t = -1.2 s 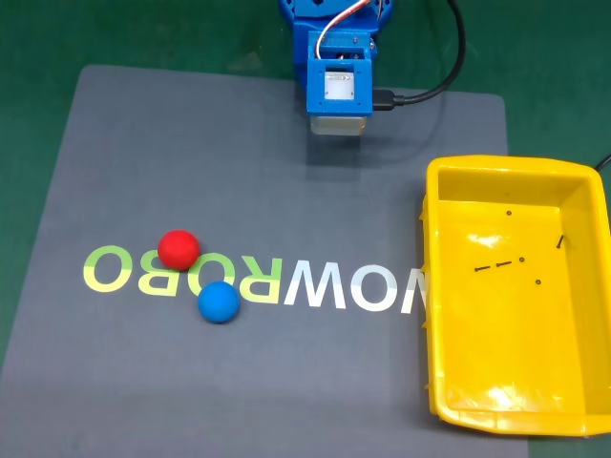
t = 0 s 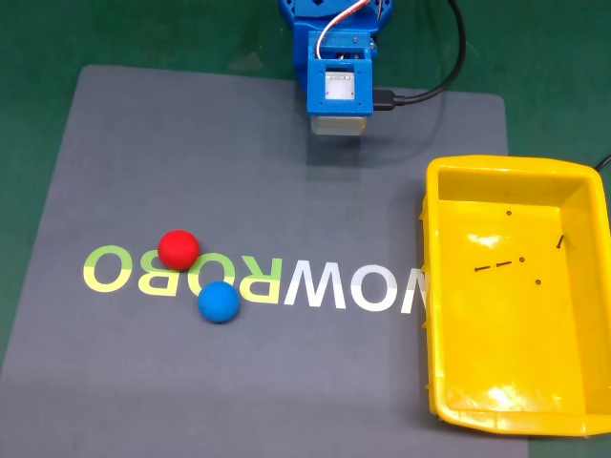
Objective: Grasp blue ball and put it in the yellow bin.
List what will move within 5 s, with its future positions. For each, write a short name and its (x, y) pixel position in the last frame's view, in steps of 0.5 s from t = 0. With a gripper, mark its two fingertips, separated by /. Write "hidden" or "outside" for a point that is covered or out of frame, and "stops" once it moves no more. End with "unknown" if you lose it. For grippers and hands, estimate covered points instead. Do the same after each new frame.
blue ball: (219, 302) (219, 302) (219, 302) (219, 302) (219, 302) (219, 302) (219, 302) (219, 302) hidden hidden (552, 255)
blue gripper: (317, 121)/(329, 121) (318, 121)/(334, 121) (281, 145)/(357, 149) (239, 168)/(320, 178) (203, 214)/(289, 227) (179, 259)/(262, 276) (172, 284)/(248, 302) (184, 293)/(242, 306) (247, 292)/(288, 296) (378, 279)/(423, 274) (509, 266)/(558, 251)

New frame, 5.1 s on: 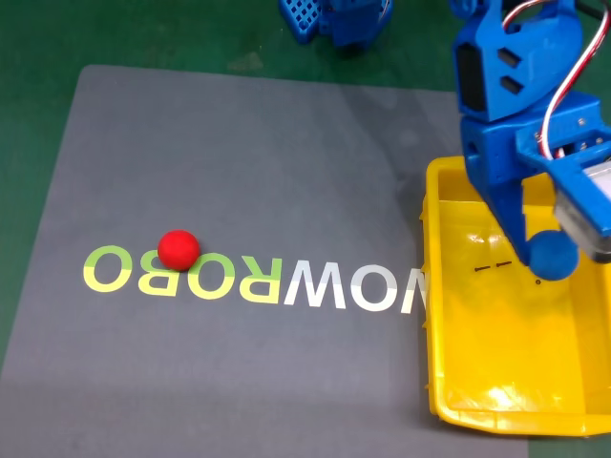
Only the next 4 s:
blue ball: (552, 255) (541, 280) (553, 297) (559, 295) stops
small black screw: (482, 269) (483, 270) (498, 283) (528, 272) (530, 268) stops
blue gripper: (527, 264)/(576, 248) (538, 259)/(608, 227) (529, 259)/(609, 227) (418, 187)/(523, 161) (371, 167)/(437, 152) (328, 151)/(352, 146) (318, 146)/(330, 144) (320, 142)/(331, 141) (324, 131)/(335, 130)

